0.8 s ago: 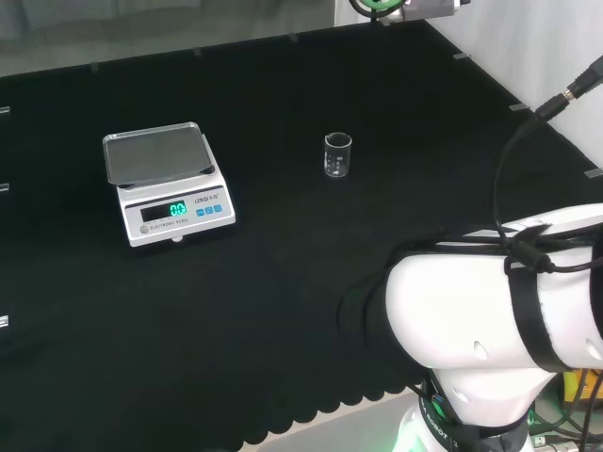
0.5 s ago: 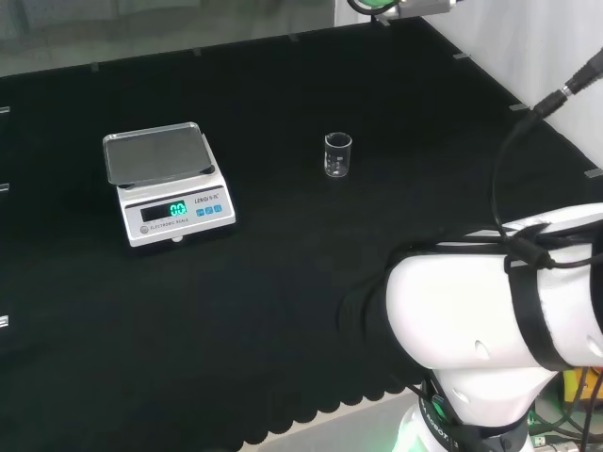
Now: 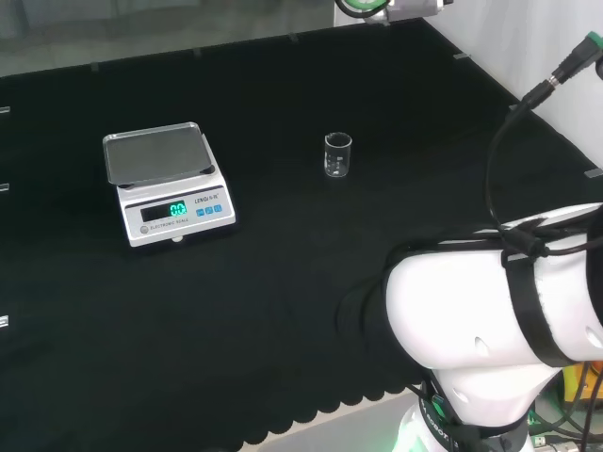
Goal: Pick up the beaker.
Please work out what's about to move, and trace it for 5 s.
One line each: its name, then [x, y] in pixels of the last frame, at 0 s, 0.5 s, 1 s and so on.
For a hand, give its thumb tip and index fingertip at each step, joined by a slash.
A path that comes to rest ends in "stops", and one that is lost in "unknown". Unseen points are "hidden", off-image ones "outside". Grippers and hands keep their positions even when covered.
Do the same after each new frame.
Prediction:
white robot hand: outside outside outside [295, 41]/[321, 2] [292, 65]/[317, 14] [297, 88]/[325, 42] [300, 106]/[328, 65] [303, 124]/[332, 89] [305, 139]/[334, 108] [306, 149]/[335, 120] [315, 157]/[339, 134]

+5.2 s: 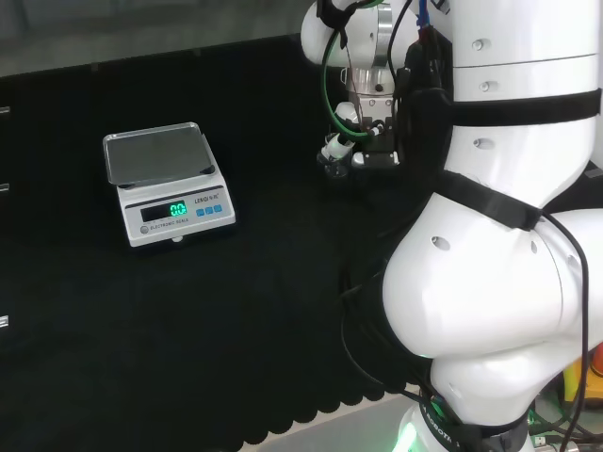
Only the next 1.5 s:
small clear glass beaker: [337, 154] [338, 154] [333, 133] [328, 112]
white robot hand: [321, 159]/[341, 139] [323, 159]/[343, 142] [317, 136]/[338, 120] [311, 112]/[333, 99]

